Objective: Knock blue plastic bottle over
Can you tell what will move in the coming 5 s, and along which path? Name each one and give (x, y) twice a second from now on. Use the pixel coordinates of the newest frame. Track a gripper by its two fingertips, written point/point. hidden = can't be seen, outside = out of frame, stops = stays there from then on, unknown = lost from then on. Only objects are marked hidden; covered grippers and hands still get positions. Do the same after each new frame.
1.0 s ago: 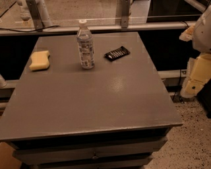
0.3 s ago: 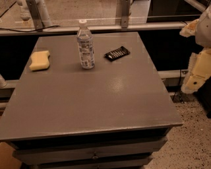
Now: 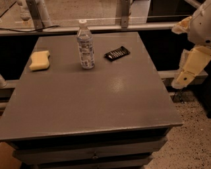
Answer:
clear plastic bottle with blue label: (86, 46) (86, 46) (86, 46) (86, 46) (86, 46) (86, 46) (86, 46) (86, 46) (86, 46) (83, 49) (75, 58)
robot gripper: (173, 30)/(174, 85) (152, 31)/(148, 83) (145, 32)/(138, 83) (142, 31)/(134, 80) (135, 29)/(125, 75) (124, 29)/(111, 70) (111, 33)/(98, 69) (101, 33)/(87, 65) (94, 29)/(81, 60) (91, 29)/(83, 61) (90, 31)/(87, 67)

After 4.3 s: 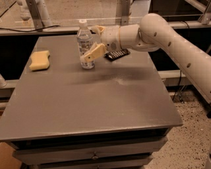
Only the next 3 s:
clear plastic bottle with blue label: (86, 46) (77, 55) (69, 64) (63, 78) (62, 85) stops
robot gripper: (92, 28)/(81, 59) (91, 31)/(86, 65) (89, 33)/(90, 71) (89, 35)/(94, 76) (91, 37)/(97, 79) (106, 39)/(107, 81) (130, 44)/(123, 82)

